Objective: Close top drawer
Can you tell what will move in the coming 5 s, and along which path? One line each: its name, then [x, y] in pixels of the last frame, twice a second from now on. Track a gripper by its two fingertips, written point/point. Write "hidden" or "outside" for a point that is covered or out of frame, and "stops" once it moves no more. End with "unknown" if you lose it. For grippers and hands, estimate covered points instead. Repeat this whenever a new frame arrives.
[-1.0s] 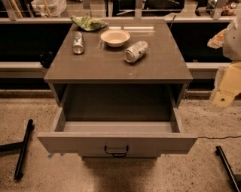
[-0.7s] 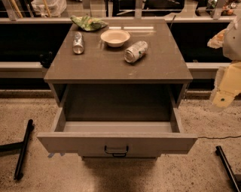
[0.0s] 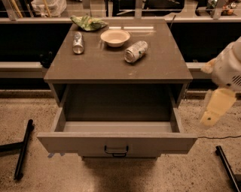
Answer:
gray drawer with black handle: [117, 120] [117, 120] [117, 120] [117, 120] [117, 120] [117, 120] [117, 120] [117, 114] [117, 114] [117, 112] [117, 109]
robot gripper with yellow fingers: [204, 127]/[202, 70] [186, 144]/[188, 103] [181, 144]/[183, 127] [178, 147]/[180, 134] [175, 150]/[177, 142] [169, 154]/[170, 148] [166, 155]/[166, 150] [166, 153]/[166, 149] [166, 153]/[166, 148] [166, 144]/[166, 140] [165, 136]/[165, 132]

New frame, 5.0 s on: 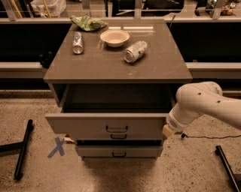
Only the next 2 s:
gray drawer with black handle: [117, 109] [117, 107] [117, 105] [117, 103] [117, 101]
robot gripper with yellow fingers: [165, 136]/[165, 132] [164, 131]/[163, 127] [163, 125]/[162, 122] [162, 120]/[161, 117] [161, 116]/[160, 112]

